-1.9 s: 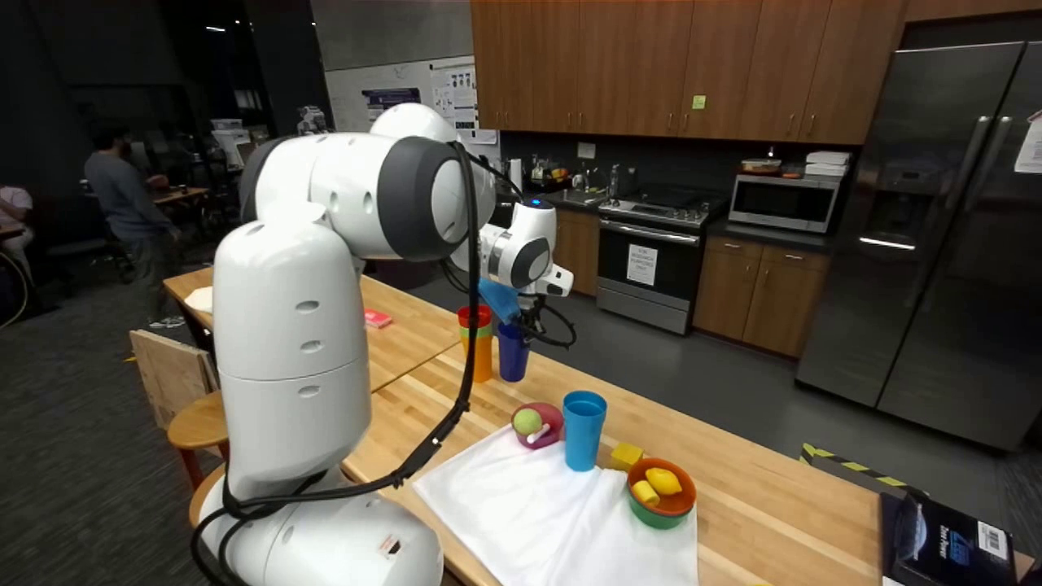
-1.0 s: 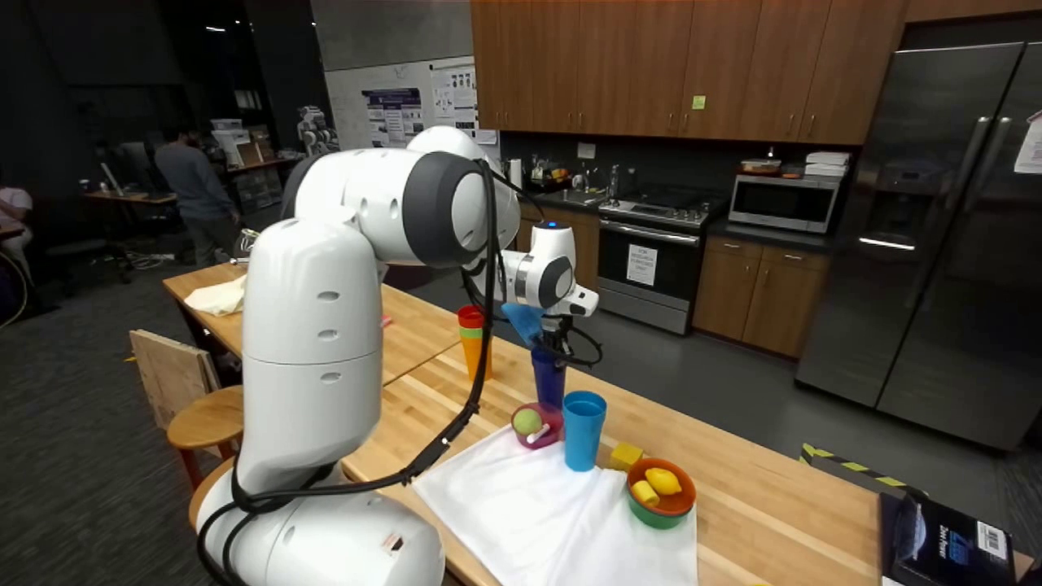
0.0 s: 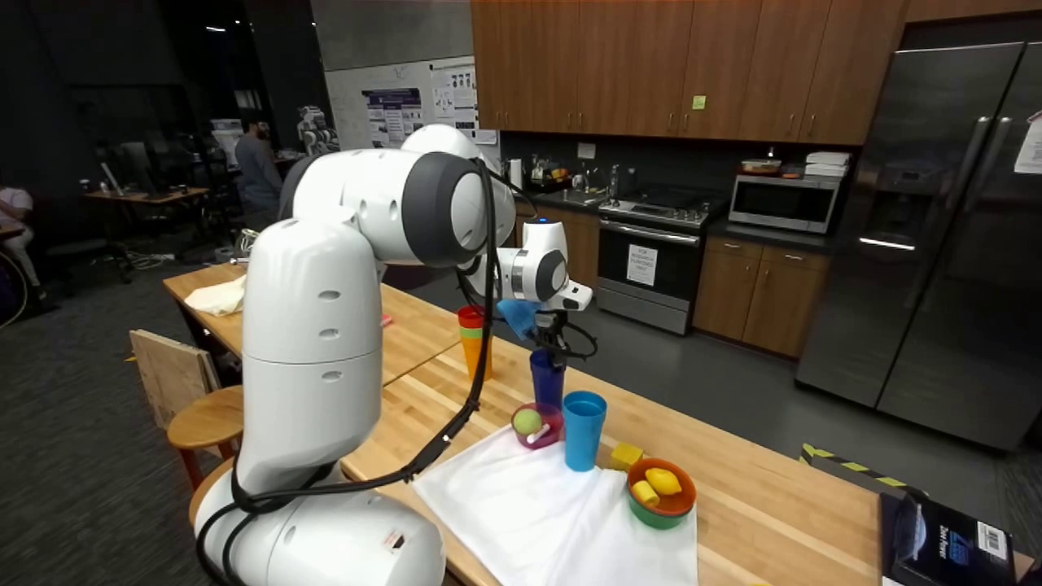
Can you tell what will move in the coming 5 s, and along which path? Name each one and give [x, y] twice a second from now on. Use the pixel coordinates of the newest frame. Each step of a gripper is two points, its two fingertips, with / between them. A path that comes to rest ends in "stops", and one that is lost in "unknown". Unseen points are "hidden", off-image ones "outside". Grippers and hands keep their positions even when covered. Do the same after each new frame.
gripper: [557, 373]/[553, 367] [558, 374]/[553, 368] [547, 361]/[533, 349] [522, 320]/[500, 310] [520, 318]/[497, 308] [520, 318]/[497, 308] [520, 318]/[497, 308] [520, 319]/[497, 309] [506, 310]/[480, 301] [486, 303]/[462, 289] [487, 324]/[462, 312]

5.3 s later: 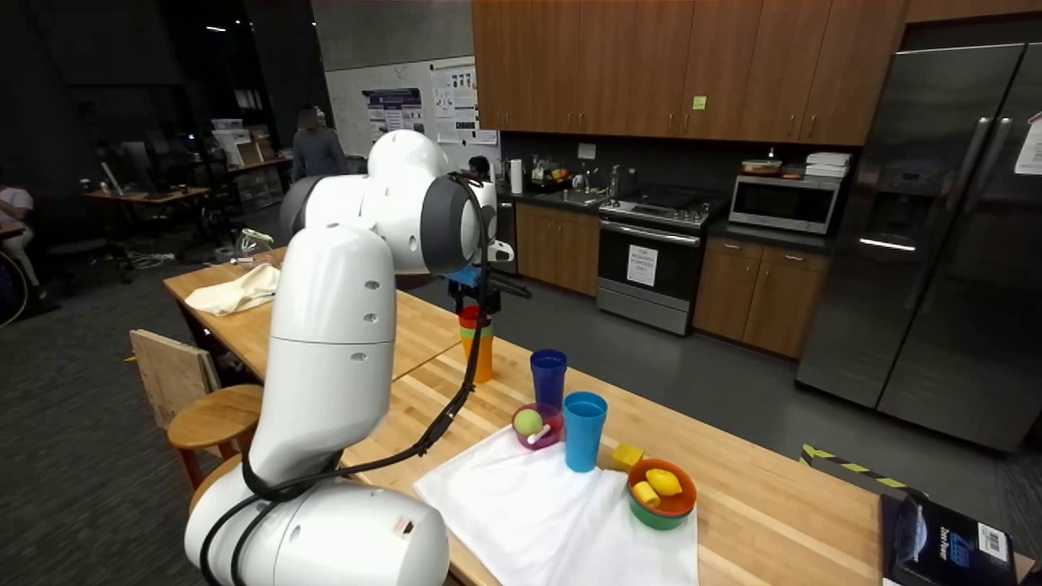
gripper: [486, 326]/[461, 315] [495, 323]/[469, 314] [498, 325]/[473, 315] [497, 329]/[477, 321] [490, 329]/[484, 327] [486, 328]/[484, 327] [490, 332]/[480, 330] [490, 328]/[466, 325] [489, 326]/[461, 323] stops

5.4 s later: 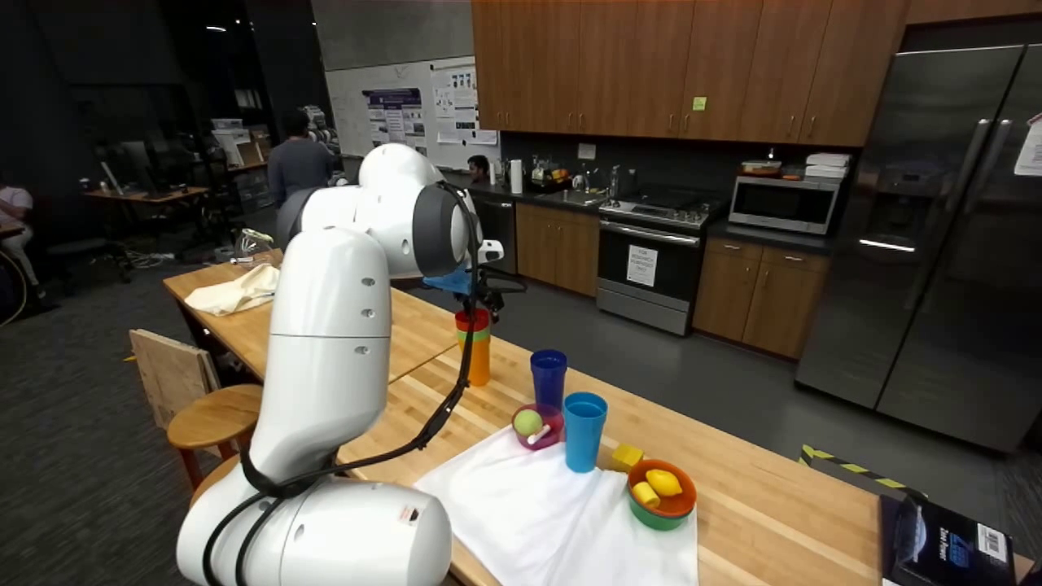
red cup: [474, 339] [474, 337] [479, 334] [480, 334] [478, 332] [477, 333] [476, 333] [478, 326] [476, 297] [468, 260] [480, 293]
gripper: [495, 322]/[471, 315] [502, 326]/[485, 320] [495, 326]/[492, 325] [491, 323]/[489, 323] [489, 314]/[487, 313] [485, 300]/[483, 300] [483, 324]/[482, 323] [489, 319]/[488, 318] [488, 287]/[487, 287] [480, 243]/[479, 243] [486, 273]/[485, 272]

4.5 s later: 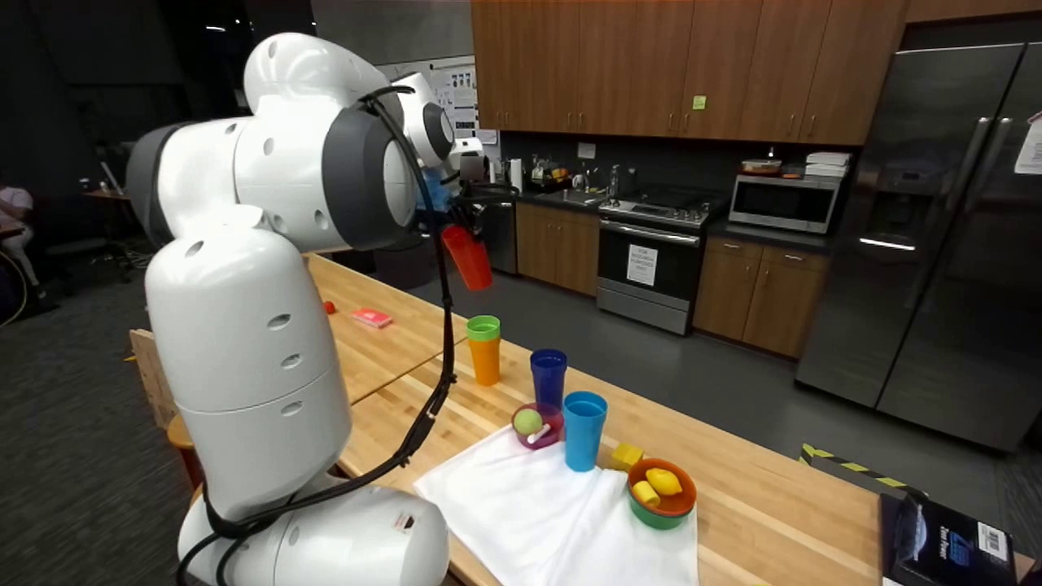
red cup: [467, 257] [481, 296] [496, 335] [502, 364] [497, 373] stops
gripper: [480, 242]/[478, 242] [487, 277]/[486, 276] [505, 331]/[504, 330] [512, 363]/[511, 362] [505, 378]/[500, 373] [505, 379]/[500, 372] [501, 376]/[490, 361] [474, 359]/[460, 344] stops

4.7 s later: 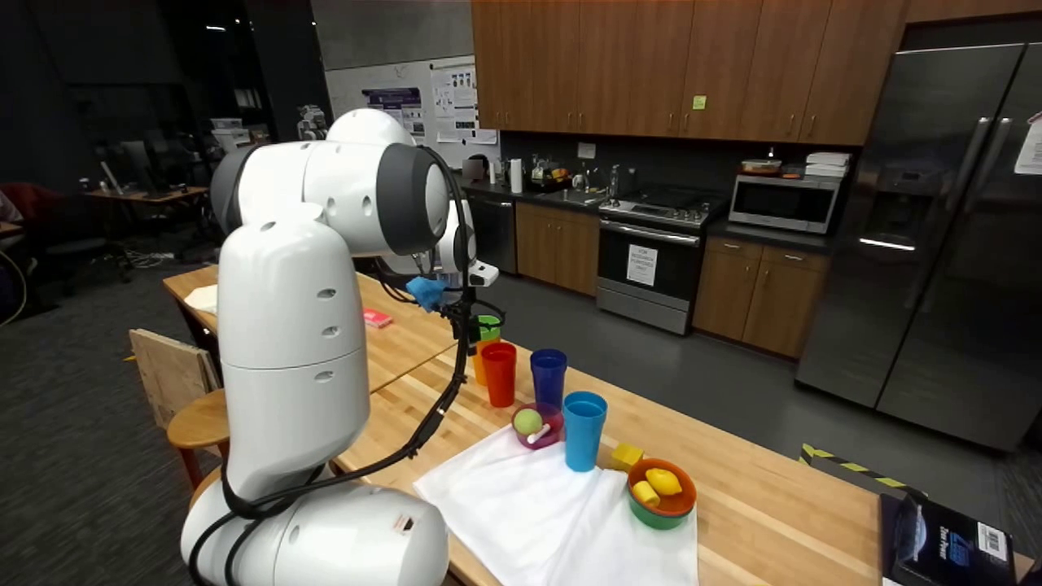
green cup: [485, 347] [485, 347] [485, 347] [485, 347] [485, 347] [485, 347] [485, 347] [485, 347] [484, 348] [485, 347] [482, 312]
gripper: [473, 355]/[459, 340] [473, 355]/[459, 340] [471, 356]/[459, 341] [467, 349]/[466, 331] [465, 334]/[477, 315] [461, 337]/[480, 320] [462, 342]/[482, 326] [468, 342]/[477, 333] [471, 338]/[472, 338] [472, 336]/[473, 335] [474, 315]/[474, 315]

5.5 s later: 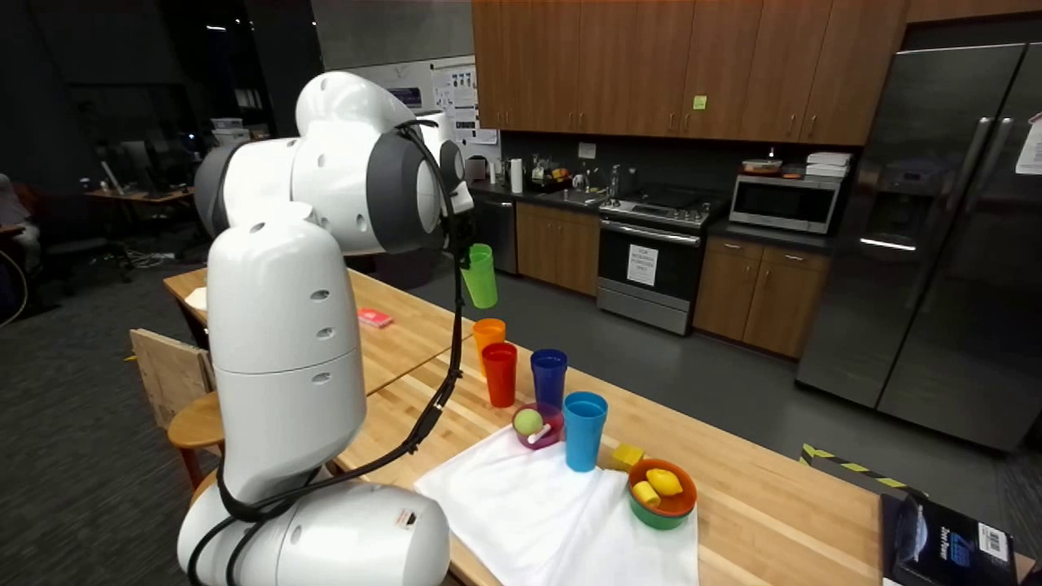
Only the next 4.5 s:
green cup: [479, 277] [501, 252] [529, 256] [560, 275] [613, 289] [689, 311] [723, 375] [729, 440] [718, 495] [718, 527]
gripper: [467, 269]/[467, 269] [482, 238]/[482, 237] [516, 245]/[517, 244] [533, 270]/[534, 269] [577, 288]/[579, 287] [662, 305]/[664, 303] [690, 367]/[692, 367] [702, 429]/[704, 428] [680, 482]/[682, 482] [691, 514]/[693, 514]

